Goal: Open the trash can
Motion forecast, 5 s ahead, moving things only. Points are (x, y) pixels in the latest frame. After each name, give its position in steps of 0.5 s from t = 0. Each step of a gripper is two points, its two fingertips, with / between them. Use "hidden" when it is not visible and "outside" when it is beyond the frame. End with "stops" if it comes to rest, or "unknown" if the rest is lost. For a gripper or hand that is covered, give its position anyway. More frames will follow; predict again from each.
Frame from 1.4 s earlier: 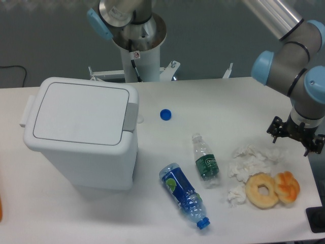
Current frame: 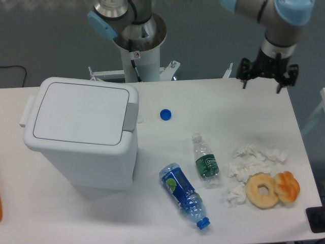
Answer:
gripper: (277, 88)/(246, 84) (238, 92)/(218, 92) (191, 89)/(191, 89) (157, 99)/(157, 99) (153, 117)/(153, 117) (141, 125)/(141, 125) (136, 121)/(136, 121) (132, 116)/(132, 116) (133, 119)/(133, 119) stops

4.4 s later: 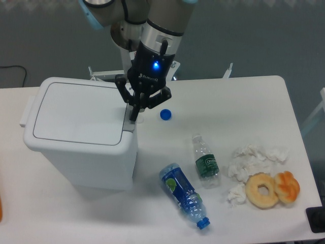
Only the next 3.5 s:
white trash can lid: (81, 113) (81, 113) (57, 98) (36, 86) stops
gripper: (133, 119)/(133, 119) (133, 120)/(133, 120) (133, 120)/(133, 120) (143, 120)/(129, 117) (188, 122)/(153, 117) (230, 150)/(197, 145) (255, 164)/(224, 155) (277, 170)/(246, 160)

